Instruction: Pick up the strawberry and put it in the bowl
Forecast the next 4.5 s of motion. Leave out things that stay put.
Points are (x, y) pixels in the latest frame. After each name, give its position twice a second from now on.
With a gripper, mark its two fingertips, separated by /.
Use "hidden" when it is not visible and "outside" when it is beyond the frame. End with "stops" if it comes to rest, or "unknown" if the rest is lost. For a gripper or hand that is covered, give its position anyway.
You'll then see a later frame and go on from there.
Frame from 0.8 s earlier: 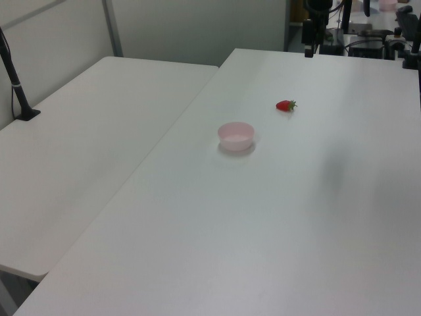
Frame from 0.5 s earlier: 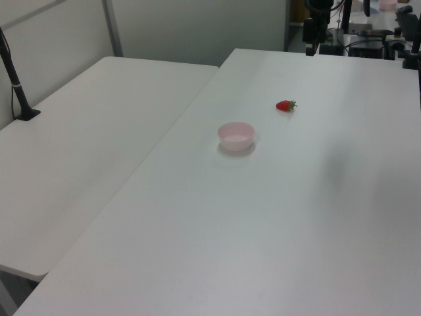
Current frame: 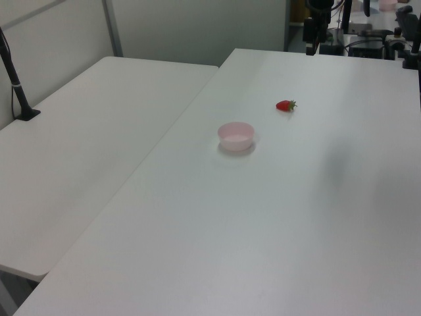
red strawberry: (285, 106) (285, 106) (285, 106) (285, 106) (285, 106) (278, 97) (260, 100) (249, 115) (229, 140) (231, 140)
gripper: (321, 43)/(310, 55) (313, 53)/(300, 64) (303, 81)/(287, 90) (293, 98)/(279, 106) (289, 104)/(281, 109) (283, 96)/(276, 101) (263, 97)/(256, 102) (251, 115)/(243, 120) (251, 115)/(239, 125) (265, 88)/(250, 101)

